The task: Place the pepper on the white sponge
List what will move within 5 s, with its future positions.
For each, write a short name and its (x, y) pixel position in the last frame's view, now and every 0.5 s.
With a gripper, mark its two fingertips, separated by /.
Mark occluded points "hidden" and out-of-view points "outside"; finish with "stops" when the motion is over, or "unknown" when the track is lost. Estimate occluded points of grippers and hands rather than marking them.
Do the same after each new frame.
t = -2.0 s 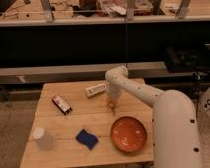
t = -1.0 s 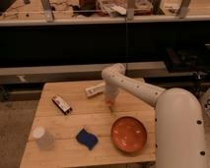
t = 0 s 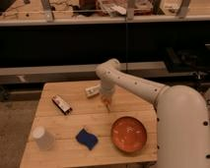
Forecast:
small orange pepper: (106, 99) (105, 101) (103, 103) (102, 104) (101, 105) (99, 106) (98, 108) (97, 108) (96, 110) (95, 111) (95, 113)
robot's right gripper: (104, 102)/(103, 102) (103, 104)/(101, 103) (101, 105)/(100, 105) (100, 107)/(99, 106) (99, 108)/(97, 108) (97, 109)/(96, 109) (96, 110)/(95, 110) (95, 111)/(94, 111) (94, 113)/(93, 113) (93, 114)/(92, 114) (92, 115)/(91, 115)

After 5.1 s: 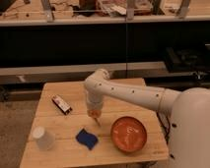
small orange pepper: (95, 113) (94, 114) (93, 115) (92, 116) (92, 117) (91, 118) (90, 119) (90, 120) (89, 121) (88, 123) (87, 124)
robot's right gripper: (92, 116)/(91, 116) (91, 117)/(90, 117) (91, 118)/(89, 118) (90, 119)/(88, 119) (89, 120)/(88, 120) (88, 121)/(87, 121) (88, 122)/(86, 122) (87, 122)/(86, 122) (86, 123)/(85, 124) (85, 125)/(84, 125) (85, 126)/(83, 126)

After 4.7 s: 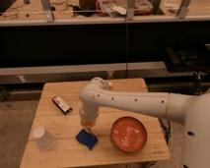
small orange pepper: (88, 123) (87, 125) (86, 126) (86, 127) (86, 128) (86, 129) (86, 130) (86, 130) stops
robot's right gripper: (85, 125)/(84, 125) (84, 127)/(83, 127) (83, 128)/(82, 128) (83, 129)/(81, 129) (83, 130)/(81, 130) (83, 131)/(81, 131) (83, 131)/(81, 131) (83, 132)/(81, 132) (83, 132)/(81, 132) (86, 133)/(78, 133) (86, 134)/(78, 133)

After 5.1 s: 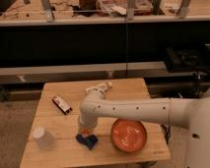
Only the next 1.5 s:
robot's right gripper: (86, 134)/(78, 133) (90, 134)/(74, 133) (90, 135)/(74, 134) (93, 135)/(71, 134)

